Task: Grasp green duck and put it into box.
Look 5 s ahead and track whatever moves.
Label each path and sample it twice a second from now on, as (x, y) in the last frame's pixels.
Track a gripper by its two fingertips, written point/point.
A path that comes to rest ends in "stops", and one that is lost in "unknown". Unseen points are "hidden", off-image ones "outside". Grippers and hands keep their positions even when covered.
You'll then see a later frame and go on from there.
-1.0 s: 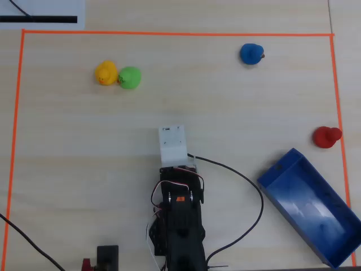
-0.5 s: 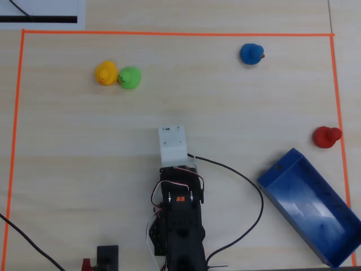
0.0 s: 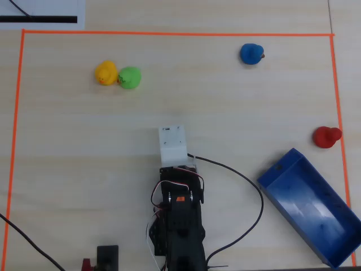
gripper: (178, 170)/(176, 170) (178, 170)/(176, 170) (178, 170)/(176, 170) (178, 170)/(176, 170) (178, 170)/(176, 170) (178, 170)/(175, 170) (181, 154)/(181, 154) (165, 99)/(147, 101) (150, 86)/(119, 94) (145, 73)/(111, 82) (138, 72)/(105, 82)

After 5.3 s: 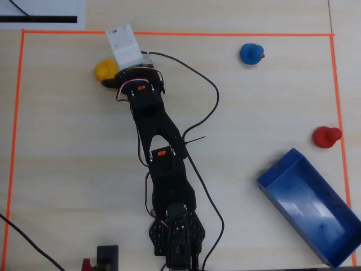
green rubber duck: (129, 74) (125, 68) (128, 60) (133, 54) (172, 35) (292, 112) hidden hidden hidden hidden hidden
gripper: (137, 68)/(105, 78) (147, 68)/(119, 76) (140, 60)/(112, 70) (136, 60)/(134, 61) (169, 38)/(166, 39) (281, 107)/(278, 106) (307, 214)/(305, 211) (307, 213)/(305, 210) (316, 210)/(307, 200) (290, 138)/(290, 138) (173, 160)/(173, 160)

